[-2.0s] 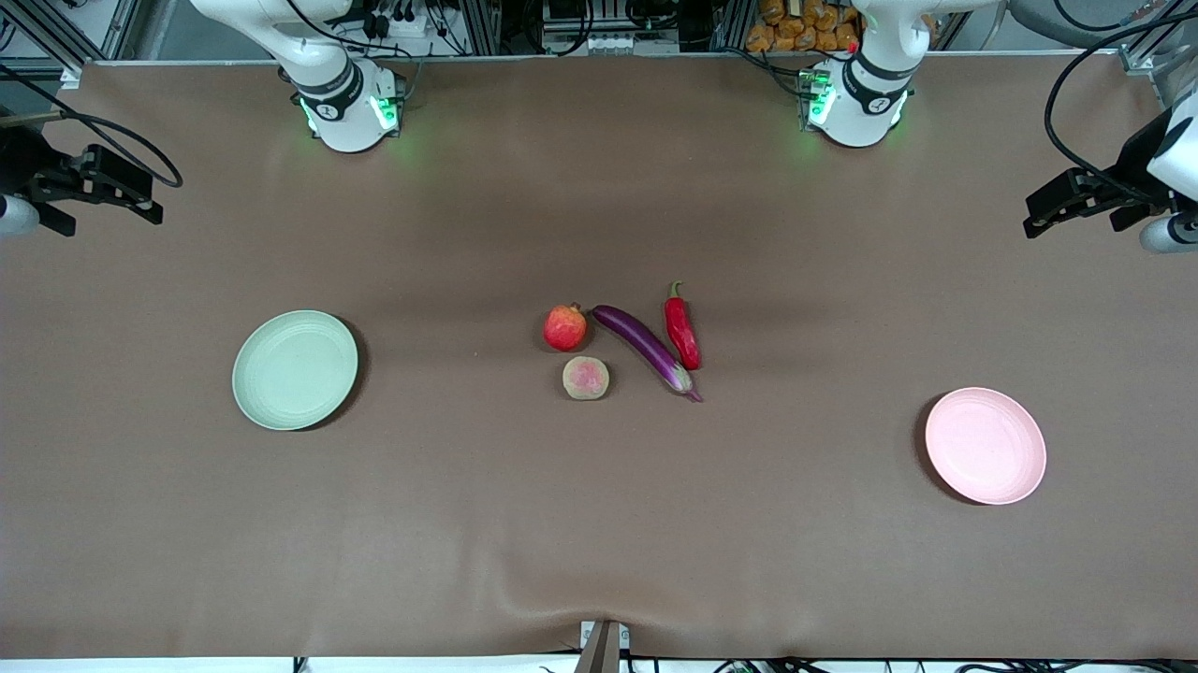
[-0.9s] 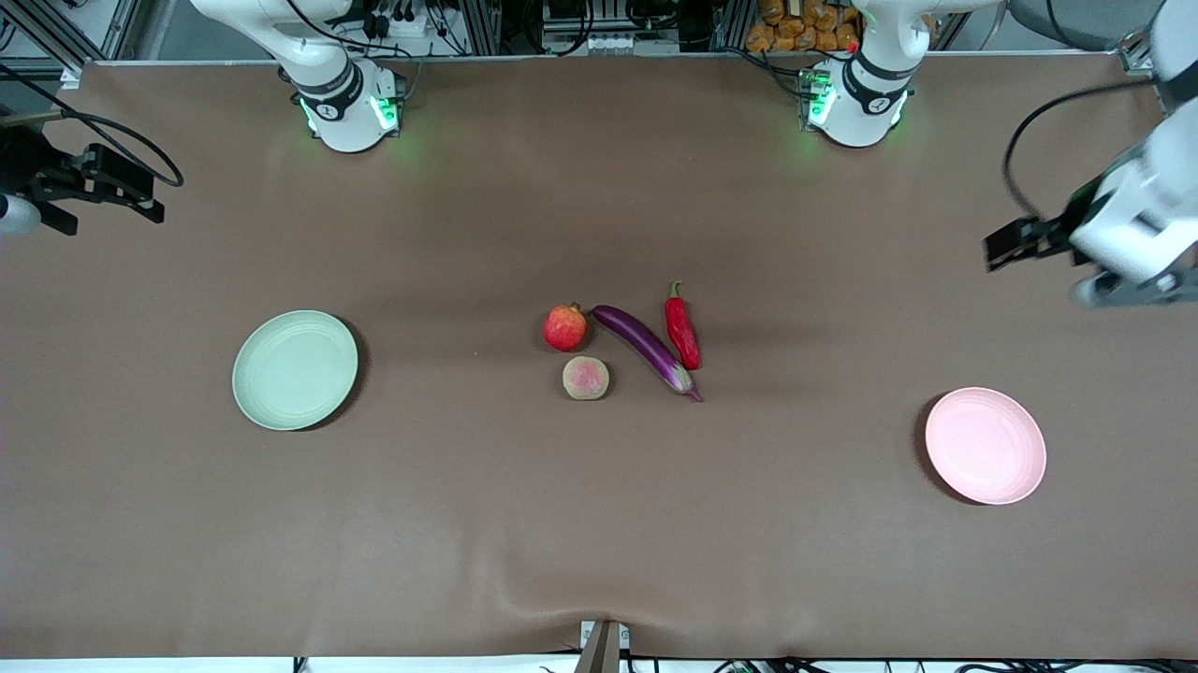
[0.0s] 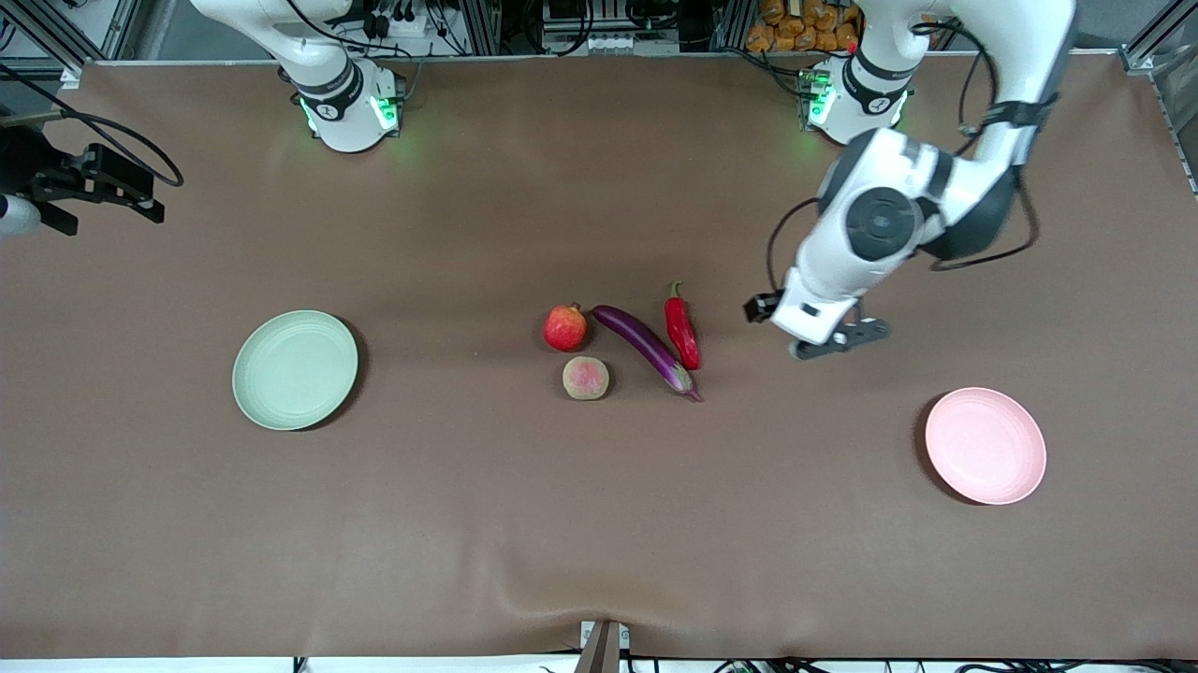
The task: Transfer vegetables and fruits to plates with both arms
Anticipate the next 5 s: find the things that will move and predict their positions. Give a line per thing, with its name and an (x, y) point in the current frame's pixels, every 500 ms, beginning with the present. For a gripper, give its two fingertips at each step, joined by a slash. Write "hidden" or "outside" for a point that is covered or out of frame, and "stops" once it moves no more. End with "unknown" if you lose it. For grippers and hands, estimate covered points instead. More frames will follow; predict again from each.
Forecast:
red chili pepper: (681, 331) (681, 331) (681, 331) (684, 331) (747, 347) (877, 389) (983, 430) (1002, 442) stops
robot's left gripper: (758, 317)/(811, 302) (695, 317)/(742, 304) (672, 318)/(710, 310) (667, 324)/(700, 317) (702, 327)/(719, 323) (875, 379)/(894, 374) (978, 426)/(997, 425) (994, 434)/(1014, 434) (999, 450)/(1052, 448) (927, 444)/(981, 436) (802, 424)/(851, 404)
robot's right gripper: (80, 227)/(160, 215) (81, 227)/(160, 215) (81, 227)/(160, 215) (83, 228)/(162, 216) (100, 244)/(175, 233) (138, 285)/(210, 273) (246, 332)/(307, 320) (445, 354)/(500, 349) (520, 339)/(571, 337) (531, 328)/(580, 325) (544, 328)/(588, 325)

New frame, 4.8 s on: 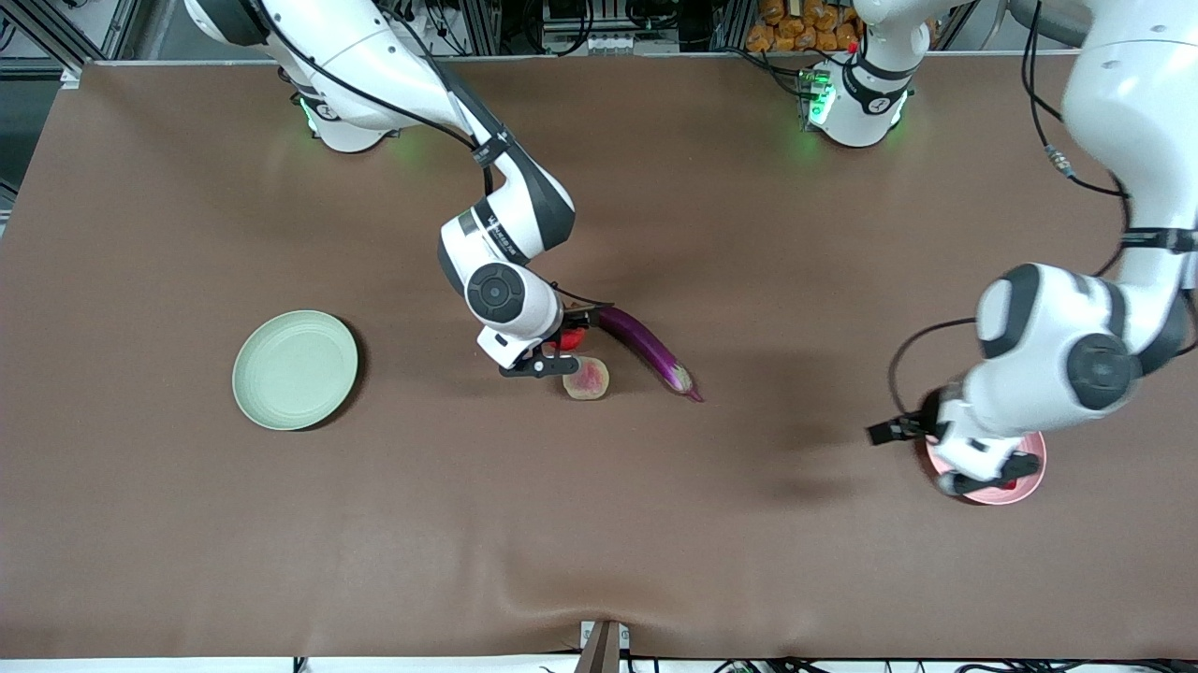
purple eggplant: (646, 348) (646, 348) (646, 348) (646, 348) (650, 351) (701, 372) (828, 412) (950, 430) (982, 437) stops
red pomegranate: (565, 327) (558, 330) (482, 346) (351, 356) (268, 354) (274, 338) (274, 336) hidden hidden hidden (273, 336)
robot's left gripper: (868, 437)/(919, 422) (733, 401)/(780, 377) (659, 372)/(698, 340) (625, 356)/(657, 321) (634, 350)/(652, 327) (681, 373)/(694, 357) (806, 413)/(822, 399) (951, 424)/(970, 416) (962, 434)/(981, 427) (965, 440)/(996, 429) (1006, 459)/(1057, 440)
robot's right gripper: (536, 326)/(584, 323) (540, 333)/(580, 329) (461, 346)/(505, 342) (284, 372)/(329, 360) (250, 350)/(285, 335) (245, 347)/(286, 330) (262, 348)/(303, 329) (380, 334)/(431, 334) (523, 355)/(571, 369) (553, 363)/(600, 379) (554, 367)/(601, 381)

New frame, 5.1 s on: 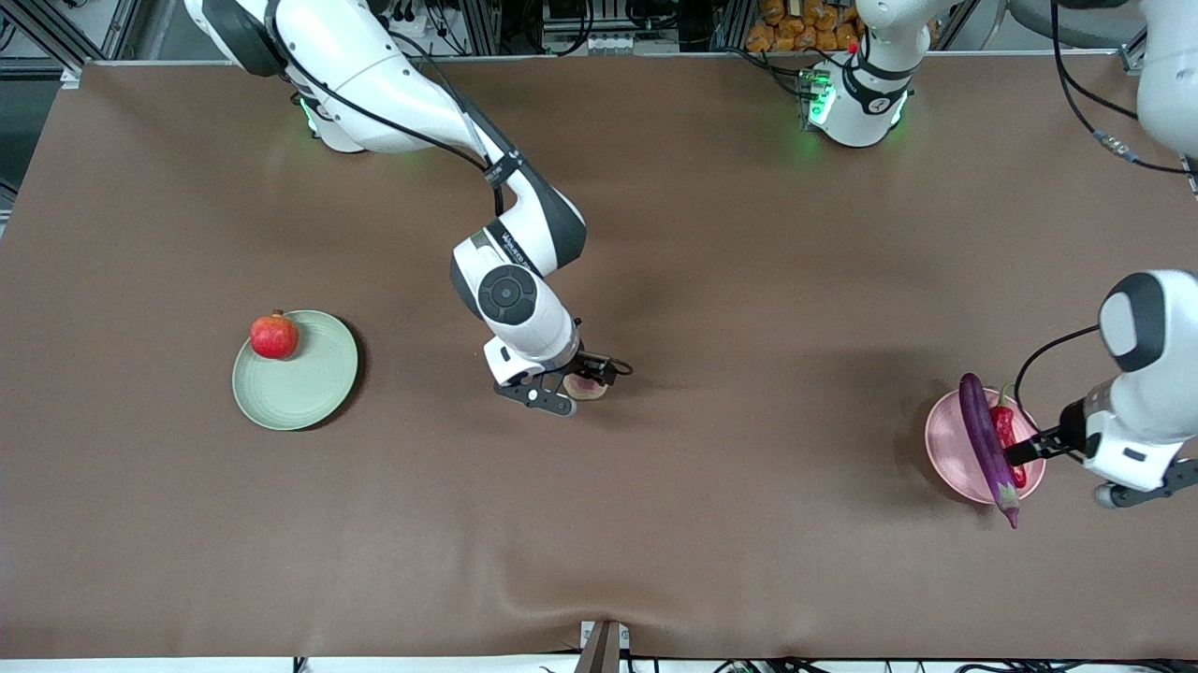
pale pink peach: (586, 378) (570, 380) (553, 382) (487, 383) (384, 382) (298, 381) stops
robot's left gripper: (1015, 458)/(1067, 439) (1079, 405)/(1143, 382) (1080, 321)/(1154, 308) (1052, 243)/(1127, 232) (1009, 211)/(1082, 204) (975, 194)/(1051, 191) (980, 195)/(1058, 189) (990, 198)/(1066, 191) stops
robot's right gripper: (554, 367)/(601, 380) (561, 367)/(608, 380) (561, 373)/(600, 383) (445, 382)/(488, 387) (319, 392)/(359, 381) (279, 385)/(313, 370) (272, 383)/(312, 364) (254, 392)/(296, 368) (183, 399)/(235, 372) (138, 319)/(206, 303) (99, 219)/(178, 213)

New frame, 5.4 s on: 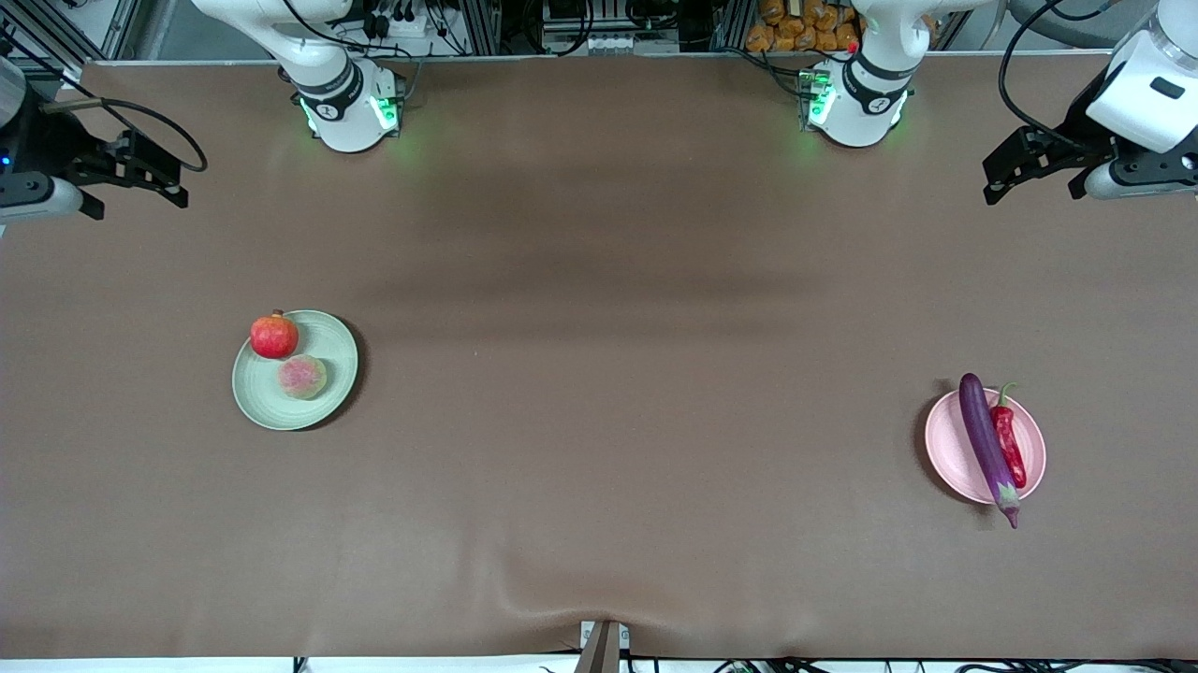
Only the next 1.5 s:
robot's right gripper: (105, 212)/(182, 201) (71, 219)/(153, 207) (62, 223)/(144, 212) (44, 220)/(128, 210)

